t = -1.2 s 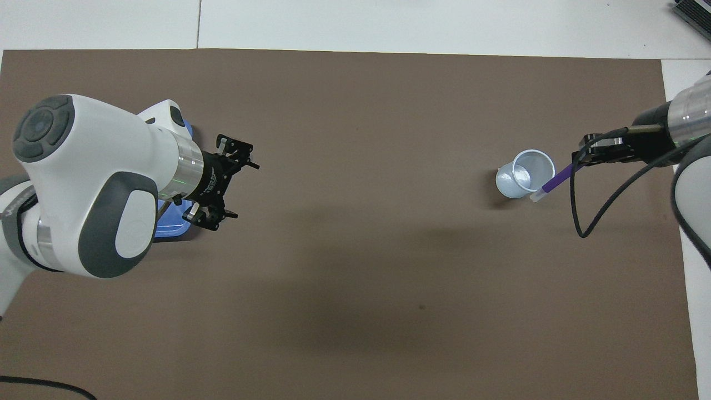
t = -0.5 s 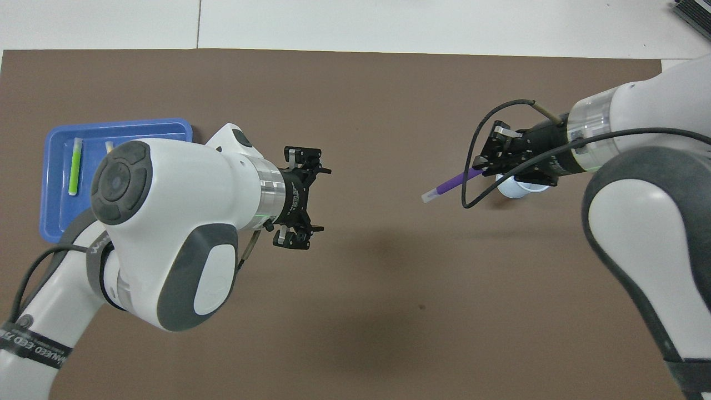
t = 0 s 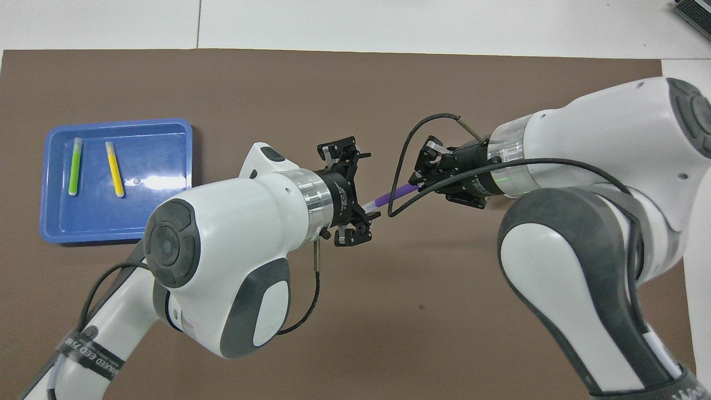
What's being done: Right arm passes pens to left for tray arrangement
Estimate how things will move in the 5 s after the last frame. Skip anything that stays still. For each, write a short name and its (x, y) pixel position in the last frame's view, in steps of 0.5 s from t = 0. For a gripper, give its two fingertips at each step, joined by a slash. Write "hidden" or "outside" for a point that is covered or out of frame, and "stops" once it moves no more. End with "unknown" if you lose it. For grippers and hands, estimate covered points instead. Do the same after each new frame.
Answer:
purple pen: (390, 197) (380, 202) (378, 207) (377, 208) (377, 210) (377, 212) (354, 213) (307, 214) (238, 208) (166, 198) (135, 185)
robot's left gripper: (365, 154)/(374, 208) (362, 168)/(378, 218) (363, 179)/(376, 220) (371, 192)/(381, 225) (375, 202)/(378, 212) (375, 202)/(378, 211) (356, 205)/(356, 214) (304, 205)/(300, 214) (225, 195)/(219, 201) (147, 186)/(139, 189) (135, 173)/(127, 174)
robot's right gripper: (422, 185)/(414, 179) (404, 196)/(397, 190) (405, 197)/(398, 191) (406, 201)/(399, 194) (406, 203)/(399, 197) (418, 207)/(397, 188) (479, 202)/(437, 176) (598, 195)/(549, 190) (642, 197)/(587, 197) (646, 197)/(591, 197) (658, 195)/(601, 195)

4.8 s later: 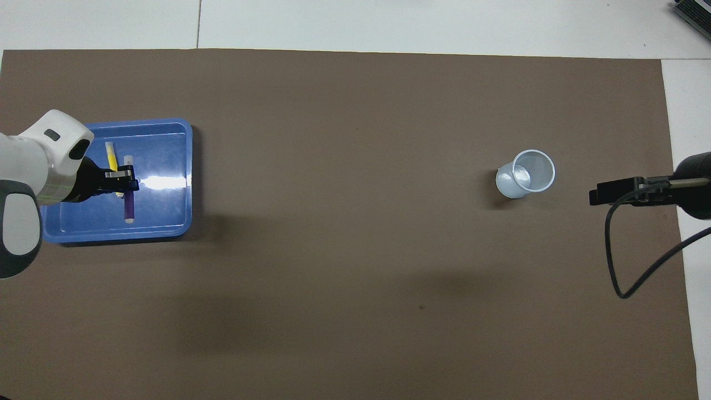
purple pen: (129, 189) (147, 179) (157, 178) stops
robot's left gripper: (130, 176)/(121, 178) (153, 172)/(145, 173) (159, 173)/(151, 173) (166, 172)/(133, 175) (132, 174)/(86, 179) (98, 189)/(43, 196) (55, 205)/outside (64, 182)/(2, 190) (68, 181)/(7, 189) (66, 181)/(5, 189) (59, 180)/outside
robot's right gripper: (651, 196)/(596, 196) (684, 193)/(623, 194) outside/(659, 205) outside/(658, 208) outside/(661, 218) outside/(660, 219) outside/(659, 221) outside/(659, 221) outside/(658, 221) outside/(652, 229) (682, 226)/(620, 231)

